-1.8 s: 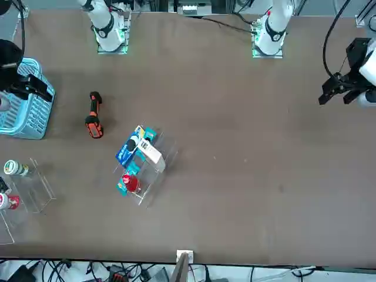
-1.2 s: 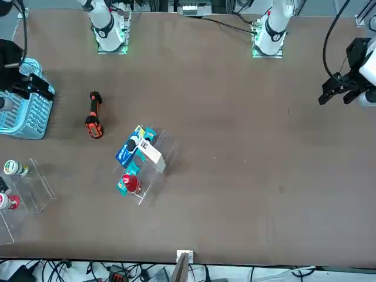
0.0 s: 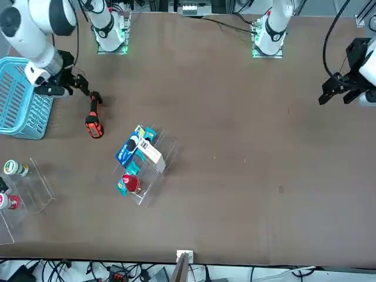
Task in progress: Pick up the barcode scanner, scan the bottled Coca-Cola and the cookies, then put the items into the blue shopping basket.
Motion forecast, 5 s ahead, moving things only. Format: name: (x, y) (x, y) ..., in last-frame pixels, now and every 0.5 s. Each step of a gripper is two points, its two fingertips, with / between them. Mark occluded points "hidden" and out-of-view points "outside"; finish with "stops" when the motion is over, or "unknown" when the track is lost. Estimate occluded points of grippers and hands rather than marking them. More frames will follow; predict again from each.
orange and black barcode scanner: (95, 116) (95, 116) (95, 116) (95, 116) (94, 116) (93, 116) (89, 119) (76, 120) (80, 122) (88, 124) (96, 128)
left gripper: (89, 95)/(72, 95) (96, 96)/(81, 96) (98, 101)/(83, 101) (99, 106)/(86, 106) (99, 110)/(89, 110) (98, 111)/(91, 111) (94, 112)/(87, 112) (82, 111)/(73, 111) (86, 111)/(78, 112) (94, 113)/(87, 115) (102, 117)/(95, 120)

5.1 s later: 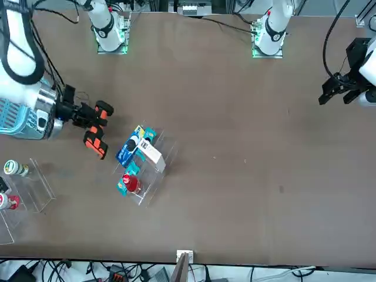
orange and black barcode scanner: (99, 130) (105, 132) (110, 136) (113, 141) (115, 144) (118, 146) (121, 146) (121, 145) (122, 136) (125, 127) (130, 122)
left gripper: (105, 120)/(99, 123) (110, 124)/(105, 126) (115, 129)/(110, 131) (118, 134)/(113, 136) (120, 137)/(116, 140) (124, 138)/(119, 141) (126, 138)/(122, 142) (126, 137)/(122, 140) (127, 127)/(123, 131) (130, 120)/(125, 123) (135, 114)/(131, 117)

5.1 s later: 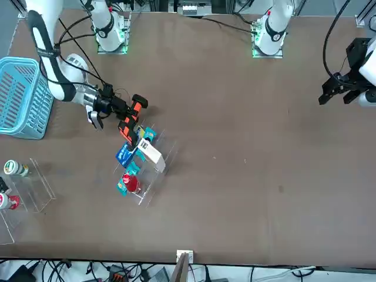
orange and black barcode scanner: (132, 120) (132, 120) (133, 120) (124, 119) (107, 119) (90, 119) (92, 124) (94, 122) stops
left gripper: (136, 112)/(132, 116) (137, 111)/(133, 115) (138, 111)/(134, 115) (129, 111)/(125, 114) (112, 110)/(106, 112) (95, 109)/(87, 111) (97, 115)/(89, 116) (99, 113)/(92, 114) (99, 114)/(92, 115) (100, 114)/(93, 114) (103, 115)/(90, 114)

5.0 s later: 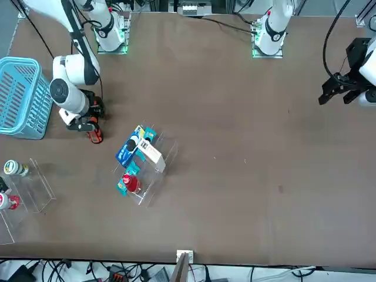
red Coca-Cola bottle: (132, 184) (132, 184) (132, 184) (132, 184) (132, 184) (132, 184) (132, 184) (132, 184) (133, 185) (124, 179) (90, 155)
left gripper: (103, 115)/(90, 114) (96, 120)/(80, 120) (96, 125)/(74, 126) (109, 140)/(84, 144) (121, 155)/(98, 161) (128, 165)/(107, 172) (135, 175)/(117, 182) (136, 179)/(121, 186) (132, 180)/(124, 185) (122, 173)/(115, 178) (88, 149)/(79, 158)

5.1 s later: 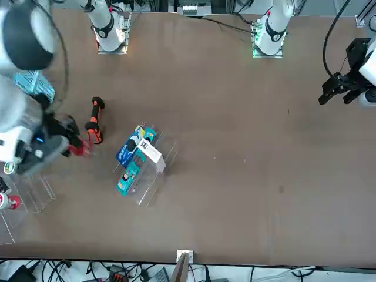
red Coca-Cola bottle: (80, 147) (50, 129) (20, 111) (3, 102) (8, 103) (13, 104) stops
left gripper: (78, 142)/(68, 152) outside outside outside outside (11, 97)/(4, 105) (16, 100)/(7, 109) (17, 102)/(8, 111) (15, 100)/(3, 112) (13, 100)/(0, 113) outside

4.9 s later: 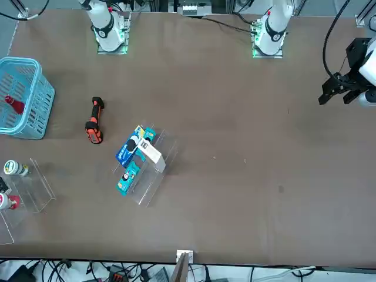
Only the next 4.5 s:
left gripper: outside (2, 109)/(0, 125) (55, 119)/(33, 140) (103, 117)/(84, 132) (140, 115)/(123, 127) (153, 119)/(137, 132) (152, 129)/(135, 143) (149, 135)/(132, 149) (149, 134)/(132, 150) (147, 132)/(132, 149)

